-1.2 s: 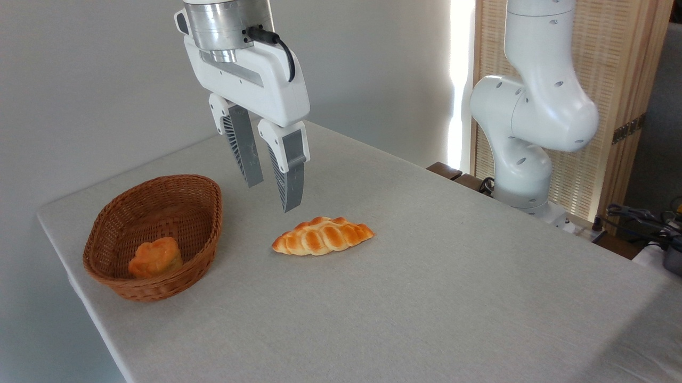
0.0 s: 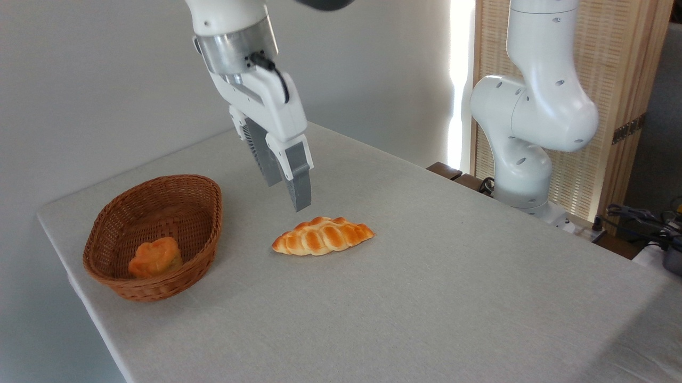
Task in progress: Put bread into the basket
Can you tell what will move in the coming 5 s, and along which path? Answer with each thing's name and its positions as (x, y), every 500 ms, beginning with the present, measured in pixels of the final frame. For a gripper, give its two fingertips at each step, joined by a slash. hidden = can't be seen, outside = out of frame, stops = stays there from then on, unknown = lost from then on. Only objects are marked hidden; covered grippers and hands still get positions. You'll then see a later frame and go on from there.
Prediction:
long braided bread loaf: (323, 236) (323, 236) (323, 236) (323, 236) (323, 236) (323, 236) (322, 235) (297, 204) (206, 191) (167, 195) (153, 208)
white gripper with gray fingers: (275, 182)/(304, 207) (306, 200)/(322, 227) (309, 214)/(324, 240) (314, 218)/(329, 244) (315, 223)/(327, 250) (311, 227)/(322, 255) (311, 232)/(318, 249) (287, 201)/(293, 215) (200, 186)/(203, 200) (161, 191)/(167, 203) (146, 192)/(158, 211)

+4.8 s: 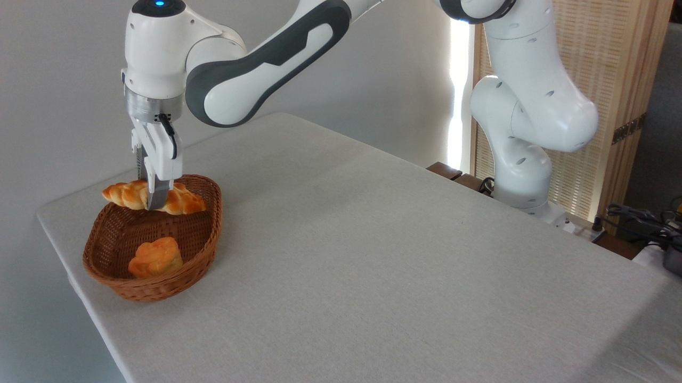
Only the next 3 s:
long braided bread loaf: (153, 198) (153, 222) (157, 228) stops
white gripper with gray fingers: (146, 196)/(156, 207) (147, 186)/(162, 217) (168, 178)/(184, 206) (216, 164)/(240, 190) (241, 174)/(278, 200) (247, 177)/(286, 201) (254, 183)/(292, 204)

